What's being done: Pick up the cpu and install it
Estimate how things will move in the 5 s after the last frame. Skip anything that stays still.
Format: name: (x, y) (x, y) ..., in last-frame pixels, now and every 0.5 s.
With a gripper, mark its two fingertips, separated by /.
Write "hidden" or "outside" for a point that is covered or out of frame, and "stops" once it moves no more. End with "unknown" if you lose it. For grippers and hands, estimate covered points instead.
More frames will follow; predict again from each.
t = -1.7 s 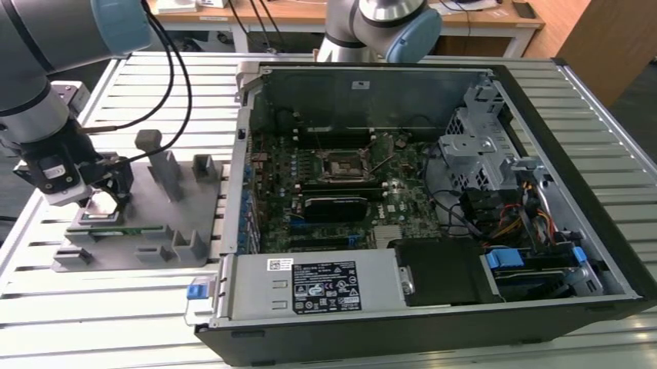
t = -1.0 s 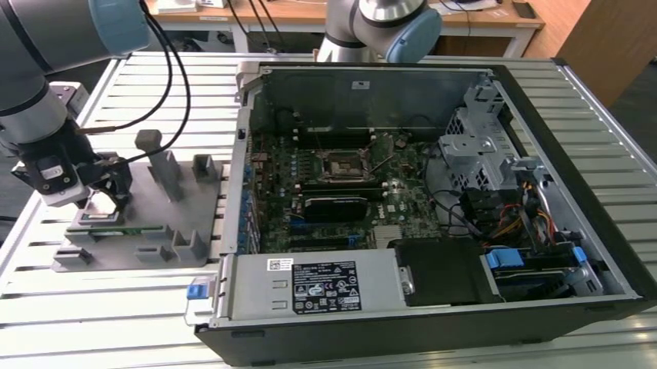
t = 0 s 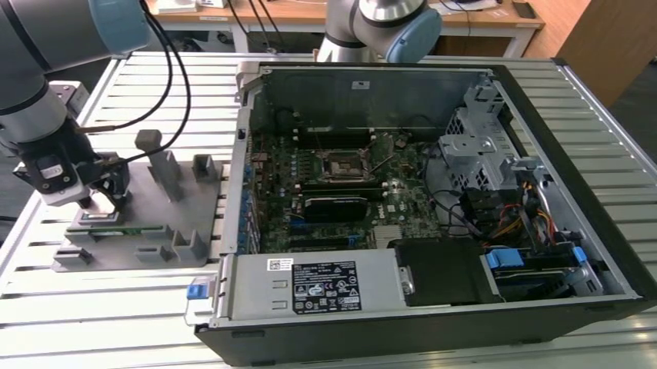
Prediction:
silver square CPU: (102, 206) (101, 205) (100, 204) (99, 202) (99, 201) (97, 200) (97, 198) stops

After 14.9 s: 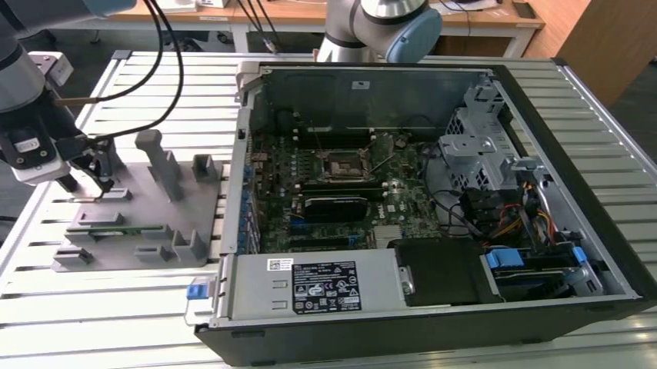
silver square CPU: (86, 187) (86, 186) (85, 185) (85, 185) (84, 184) (83, 183) (81, 181) (79, 179) (77, 177) (75, 175) (72, 172)
gripper: (108, 191)/(78, 190) (108, 190)/(77, 190) (108, 190)/(77, 190) (108, 189)/(77, 189) (107, 189)/(76, 188) (106, 187)/(74, 187) (104, 185)/(72, 184) (102, 182)/(70, 182) (101, 180)/(69, 180) (100, 179)/(68, 179) (97, 176)/(65, 175)

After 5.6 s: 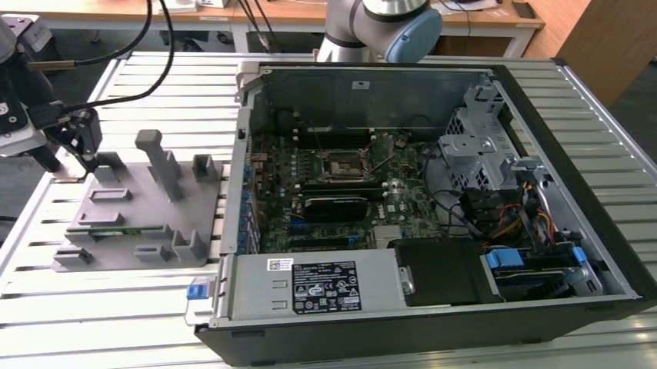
silver square CPU: (70, 168) (67, 165) (64, 161) (58, 155) (53, 149) (47, 144) (39, 134) (32, 125) (32, 120) (32, 115) (32, 110)
gripper: (93, 170)/(60, 170) (91, 167)/(57, 167) (89, 164)/(55, 163) (86, 160)/(51, 160) (82, 154)/(46, 154) (75, 146)/(39, 145) (69, 137)/(32, 137) (61, 126)/(22, 125) (53, 115)/(13, 114) (57, 114)/(17, 113) (68, 114)/(28, 113)

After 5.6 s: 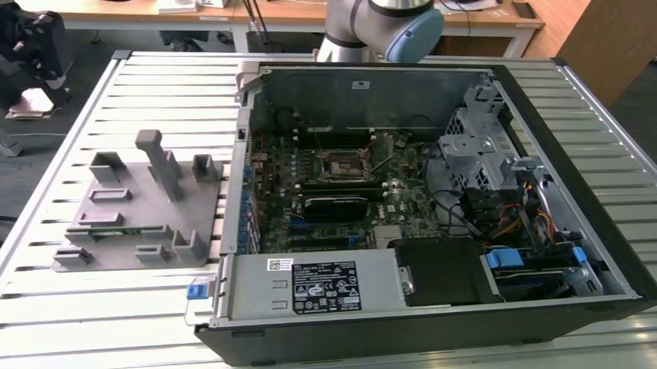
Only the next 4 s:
silver square CPU: (32, 104) (43, 103) (53, 103) (64, 103) (75, 103) (86, 103) (98, 103) (109, 103) (120, 103)
gripper: (67, 108)/(26, 107) (78, 108)/(38, 107) (88, 107)/(48, 107) (100, 108)/(60, 107) (106, 107)/(66, 106) (116, 107)/(76, 106) (127, 107)/(87, 106) (138, 107)/(99, 106) (150, 107)/(111, 106)

